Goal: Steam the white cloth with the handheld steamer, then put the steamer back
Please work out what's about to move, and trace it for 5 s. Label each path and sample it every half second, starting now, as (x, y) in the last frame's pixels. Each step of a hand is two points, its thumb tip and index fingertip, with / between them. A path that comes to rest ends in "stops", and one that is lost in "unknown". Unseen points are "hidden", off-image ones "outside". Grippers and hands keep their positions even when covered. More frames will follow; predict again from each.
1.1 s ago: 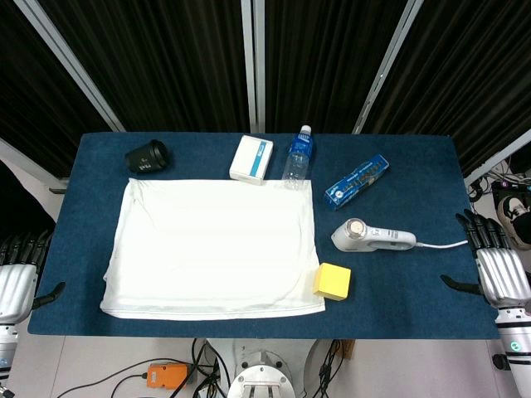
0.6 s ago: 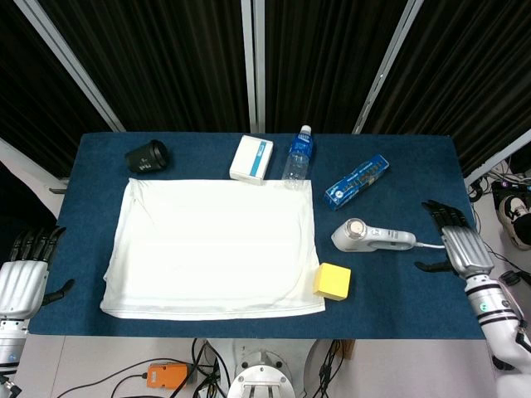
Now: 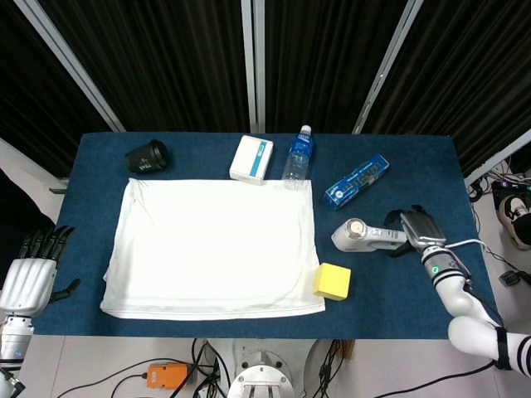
white handheld steamer: (370, 237) (370, 237) (370, 237) (370, 240) (368, 239) (361, 233) (333, 227) (295, 223) (274, 237) (284, 225) (282, 227)
left robot hand: (79, 280)/(74, 228) (77, 281)/(72, 228) (78, 281)/(73, 229) (79, 282)/(74, 230) (79, 283)/(74, 231) (88, 279)/(86, 227) (125, 274)/(131, 228) (178, 270)/(191, 235) (184, 272)/(193, 240) stops
right robot hand: (388, 255)/(385, 223) (377, 252)/(378, 226) (376, 256)/(379, 227) (373, 260)/(378, 231) (370, 257)/(375, 229) (365, 247)/(368, 223) (340, 238)/(340, 217) (301, 231)/(300, 212) (277, 243)/(275, 226) (287, 231)/(285, 214) (285, 234)/(283, 216)

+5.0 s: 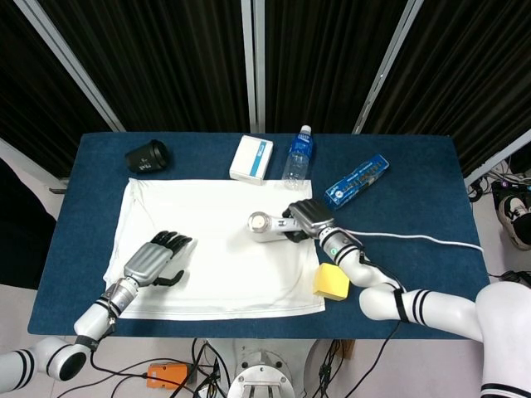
white handheld steamer: (282, 227) (270, 231) (282, 212) (271, 234) (281, 250) (282, 240) (275, 252) (300, 236) (359, 242) (369, 245) (368, 244)
left robot hand: (183, 270)/(192, 239) (183, 271)/(192, 240) (183, 271)/(192, 240) (182, 271)/(190, 240) (184, 272)/(194, 240) (186, 272)/(196, 240) (186, 272)/(196, 240) (182, 266)/(191, 234) (155, 259)/(159, 223) (128, 258)/(128, 221) (96, 255)/(90, 217)
right robot hand: (285, 234)/(283, 216) (275, 236)/(272, 219) (284, 220)/(285, 203) (275, 240)/(275, 224) (288, 256)/(285, 239) (287, 247)/(284, 229) (280, 257)/(276, 240) (306, 245)/(304, 226) (367, 253)/(368, 232) (382, 261)/(380, 226) (402, 260)/(403, 204)

